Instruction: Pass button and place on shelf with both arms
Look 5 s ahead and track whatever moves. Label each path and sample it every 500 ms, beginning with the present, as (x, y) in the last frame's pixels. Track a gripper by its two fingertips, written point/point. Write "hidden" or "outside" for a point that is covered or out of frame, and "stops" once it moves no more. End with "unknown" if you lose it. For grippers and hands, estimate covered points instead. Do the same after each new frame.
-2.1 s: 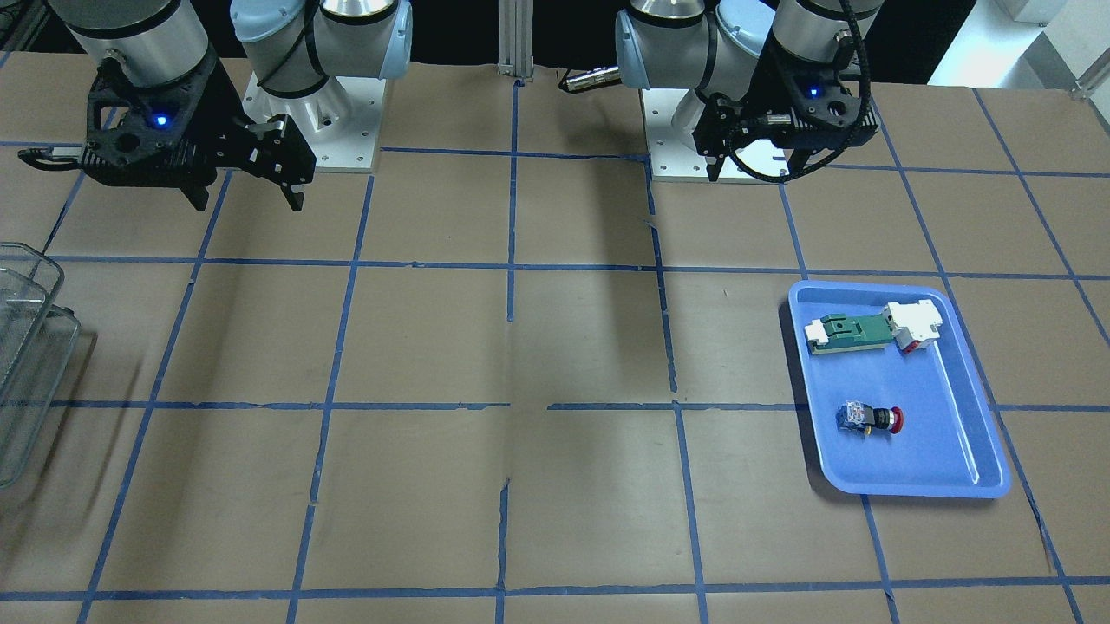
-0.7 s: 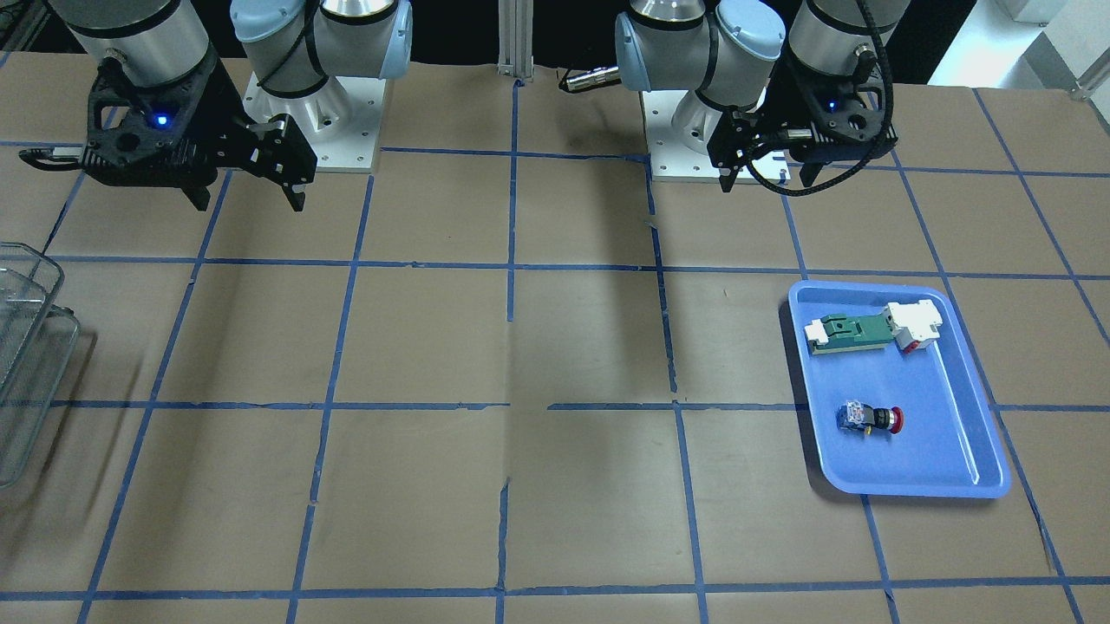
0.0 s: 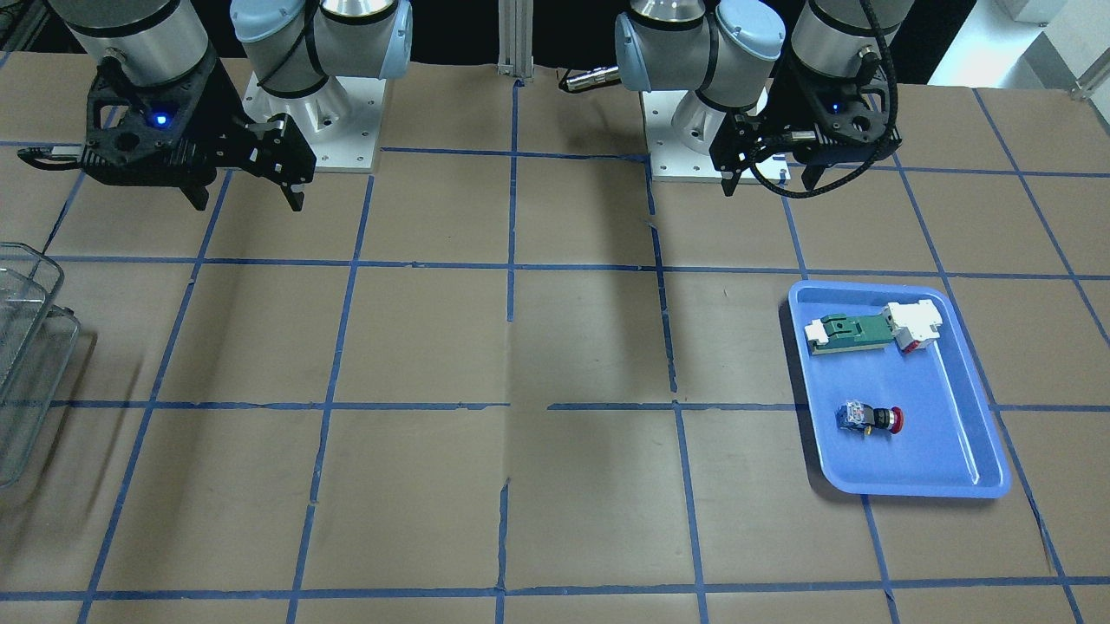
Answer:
robot's left gripper: (801, 187)/(728, 192) (828, 196)/(758, 207) (916, 224)/(858, 249) (974, 263)/(932, 298) (994, 314)/(974, 362) (962, 349)/(968, 402) (928, 376)/(944, 431) (918, 389)/(935, 446) (899, 391)/(916, 448) (891, 393)/(906, 449) (886, 393)/(901, 449)

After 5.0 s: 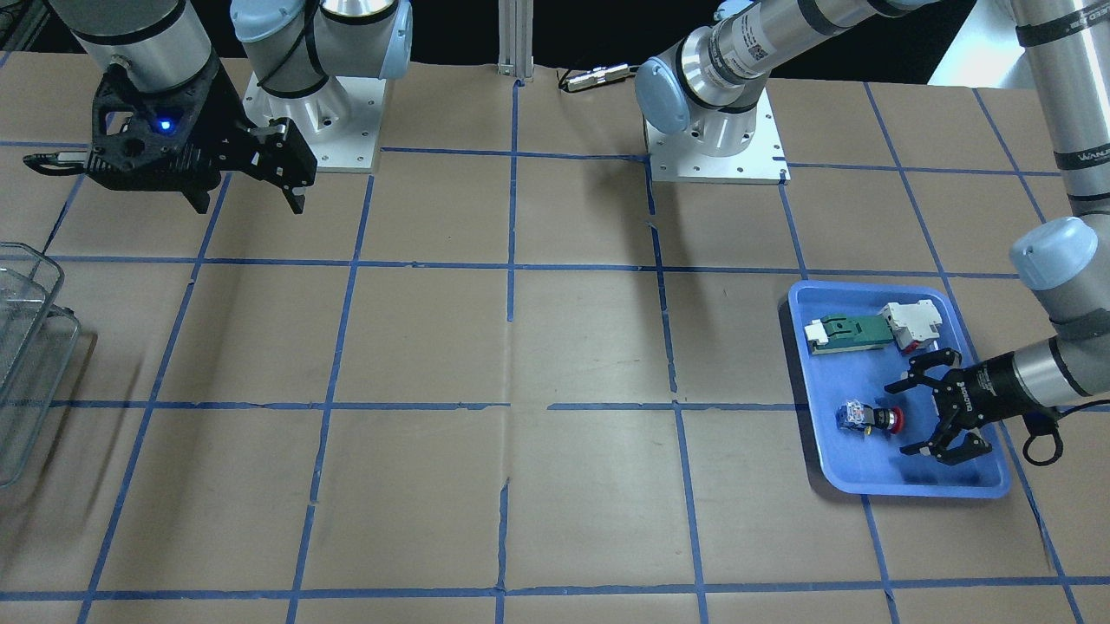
red-capped push button: (871, 418) (870, 417) (861, 413) (839, 403) (817, 394) (729, 360) (602, 313) (502, 277) (423, 247) (399, 234) (376, 221)
robot's left gripper: (886, 393)/(901, 450) (882, 402)/(892, 442) (877, 405)/(883, 430) (882, 395)/(888, 421) (861, 389)/(867, 417) (752, 364)/(758, 396) (613, 298)/(616, 331) (498, 250)/(500, 284) (447, 240)/(449, 272) (425, 224)/(425, 256) (404, 216)/(404, 247)
robot's right gripper: (296, 208)/(209, 207) (297, 208)/(209, 207) (299, 208)/(212, 207) (299, 208)/(211, 208) (298, 208)/(210, 208) (297, 205)/(209, 204) (296, 196)/(207, 195) (326, 189)/(240, 205) (325, 155)/(247, 198) (313, 144)/(260, 205) (329, 150)/(304, 218)

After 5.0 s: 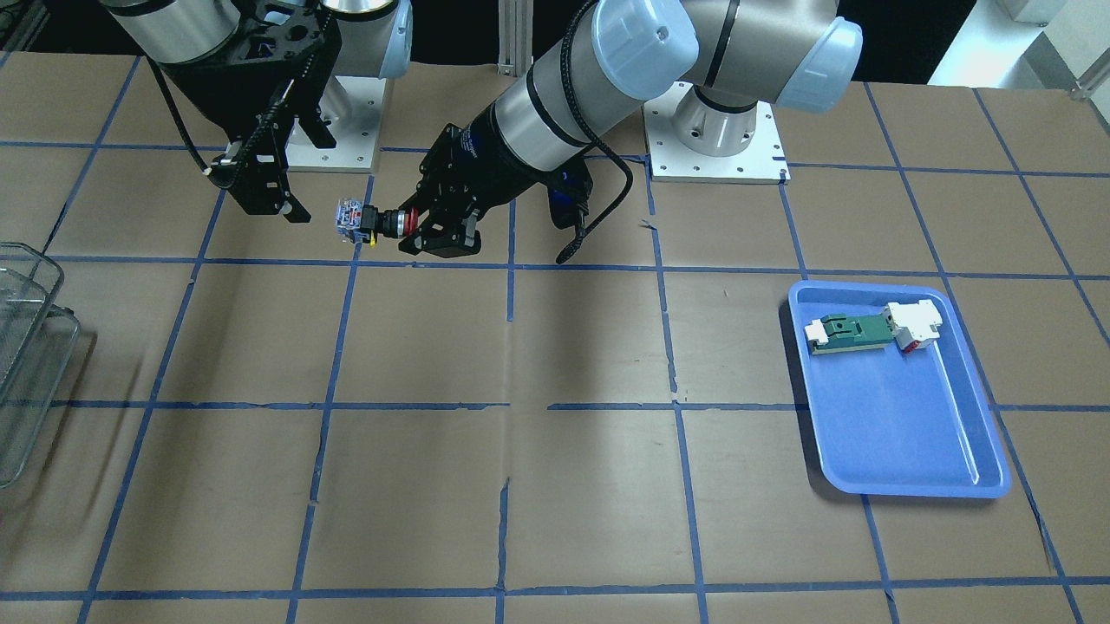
red-capped push button: (376, 222) (369, 213) (361, 205) (358, 200) (360, 197) (364, 196) (338, 203) (203, 243) (68, 284) hidden hidden
robot's left gripper: (405, 217)/(406, 248) (391, 206)/(391, 237) (389, 200)/(388, 231) (388, 198)/(388, 229) (388, 197)/(388, 228) (386, 189)/(386, 221) (390, 166)/(392, 232) (480, 233)/(480, 294) (681, 272)/(666, 329) (811, 228)/(764, 270) (850, 195)/(776, 213)
robot's right gripper: (326, 150)/(300, 218) (340, 161)/(319, 229) (344, 169)/(324, 238) (355, 166)/(337, 234) (355, 187)/(347, 219) (357, 188)/(349, 218) (355, 188)/(348, 219) (273, 205)/(263, 236) (79, 257)/(59, 288) outside outside

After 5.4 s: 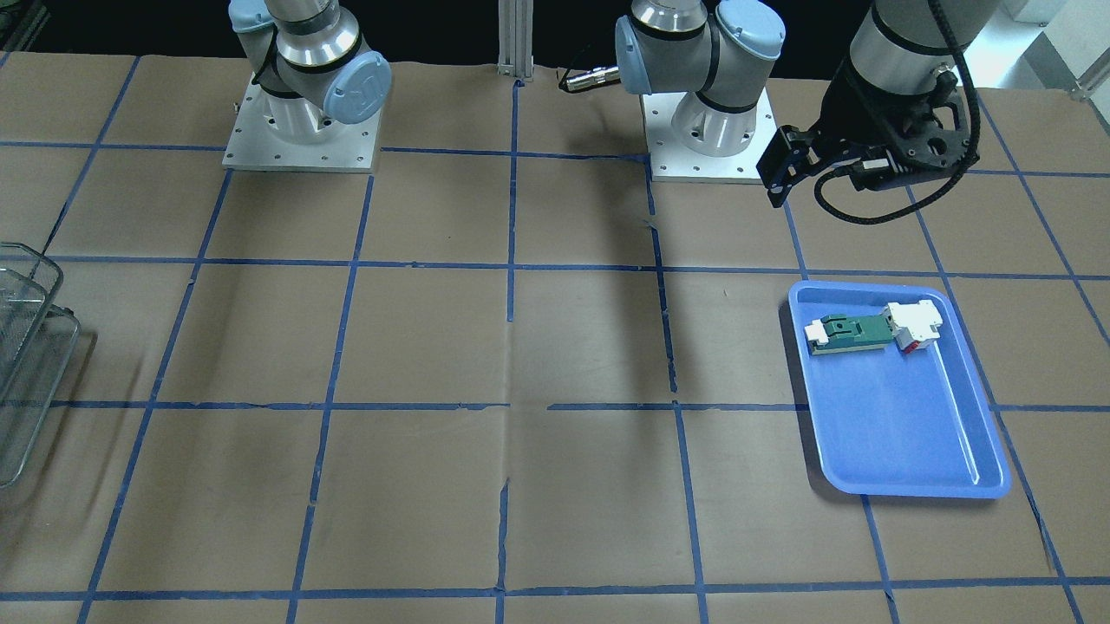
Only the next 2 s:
robot's left gripper: (851, 186)/(776, 202) (848, 186)/(773, 200) (831, 193)/(754, 192) (828, 196)/(750, 188) (821, 193)/(744, 185)
robot's right gripper: outside (112, 225)/(56, 292) (304, 204)/(239, 258) (309, 197)/(219, 224) (286, 203)/(193, 210)

